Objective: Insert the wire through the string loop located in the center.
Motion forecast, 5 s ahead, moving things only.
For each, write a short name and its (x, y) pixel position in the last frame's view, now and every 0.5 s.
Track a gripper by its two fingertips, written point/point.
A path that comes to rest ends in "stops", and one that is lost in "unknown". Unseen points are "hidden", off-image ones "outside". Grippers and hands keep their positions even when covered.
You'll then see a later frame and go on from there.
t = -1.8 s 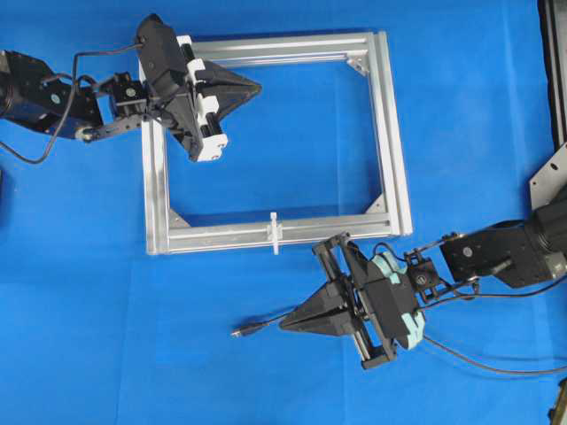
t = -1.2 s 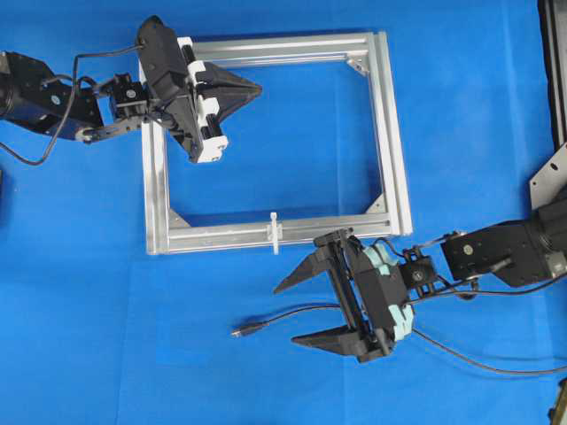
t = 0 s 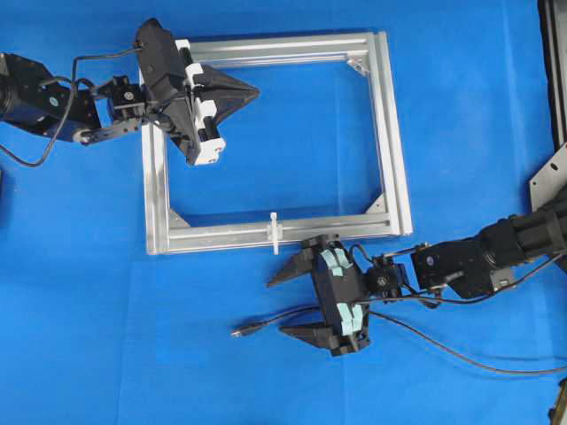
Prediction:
black wire with USB plug: (400, 324) (403, 320) (404, 319) (406, 314) (407, 313) (407, 313) (407, 313) (417, 306) (436, 292) (440, 277) (438, 261)
robot's right gripper: (280, 336)/(270, 285) (286, 311)/(285, 310) (286, 311)/(285, 310) (291, 311)/(290, 310) (292, 311)/(292, 310) (292, 311)/(292, 310) (292, 311)/(292, 310) (306, 307)/(306, 305) (349, 293)/(348, 291) (347, 276)/(347, 275) (339, 235)/(339, 234)

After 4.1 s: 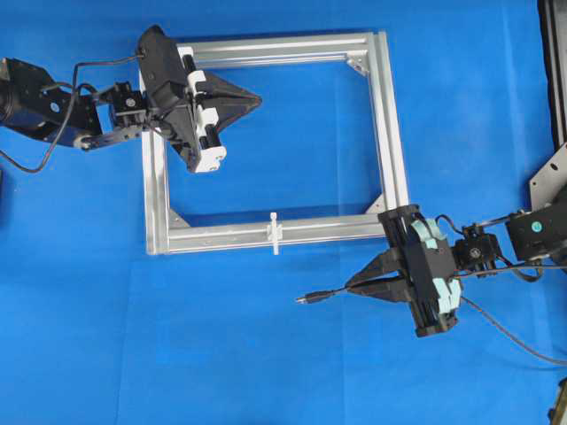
black wire with USB plug: (441, 289) (439, 273) (438, 257) (437, 251) (437, 251) (437, 251) (437, 251) (433, 252) (424, 255) (409, 261) (403, 264)
robot's right gripper: (351, 291)/(351, 290) (343, 260)/(343, 259) (339, 234)/(339, 233) (339, 234)/(339, 233) (339, 234)/(339, 233) (339, 234)/(339, 233) (339, 234)/(339, 233) (339, 234)/(339, 233) (317, 237)/(317, 236) (284, 233)/(284, 232) (279, 233)/(279, 232)

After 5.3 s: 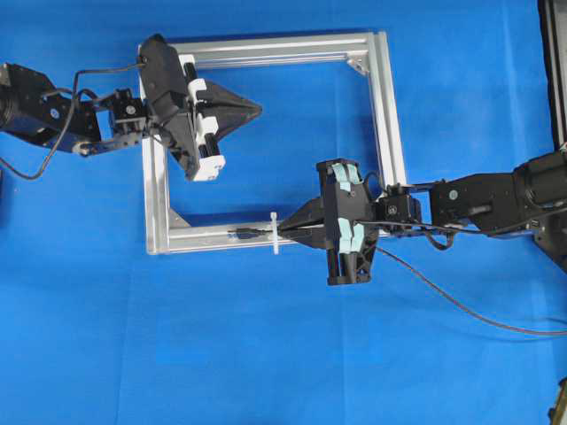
black wire with USB plug: (403, 264) (403, 264) (403, 264) (403, 264) (403, 264) (403, 264) (403, 264) (403, 264) (403, 264) (401, 263) (392, 266)
robot's left gripper: (255, 115)/(256, 118) (255, 188)/(255, 192) (248, 243)/(247, 247) (247, 244)/(246, 248) (249, 218)/(243, 276) (246, 217)/(242, 272) (246, 217)/(243, 271) (246, 216)/(243, 271) (244, 237)/(244, 247) (244, 236)/(244, 244) (237, 235)/(236, 244)
robot's right gripper: (280, 233)/(280, 232) (279, 233)/(279, 232) (279, 233)/(279, 232) (279, 233)/(279, 232) (279, 233)/(279, 232) (280, 233)/(280, 232) (280, 233)/(280, 232) (280, 233)/(280, 232) (280, 233)/(280, 232) (280, 239)/(279, 227) (283, 260)/(282, 208)

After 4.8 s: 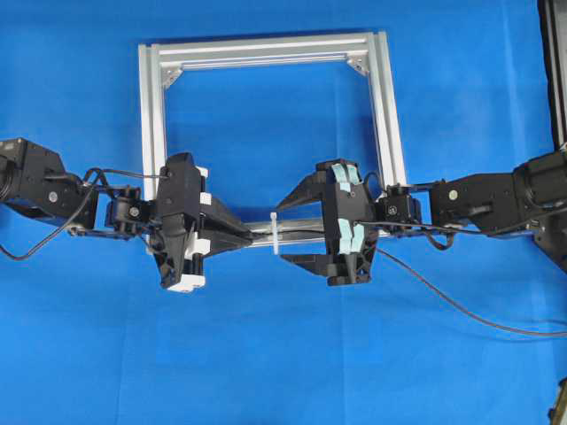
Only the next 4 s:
black wire with USB plug: (400, 263) (375, 271) (349, 280) (338, 281) stops
robot's left gripper: (244, 236)/(243, 245) (198, 232)/(198, 240) (131, 230)/(129, 239) (114, 230)/(113, 238) (116, 207)/(109, 259) (118, 199)/(109, 253) (112, 180)/(104, 236) stops
robot's right gripper: (280, 261)/(279, 206) (286, 260)/(285, 208) (285, 260)/(284, 207) (284, 260)/(283, 207) (285, 260)/(283, 207) (286, 258)/(284, 203) (292, 252)/(290, 193) stops

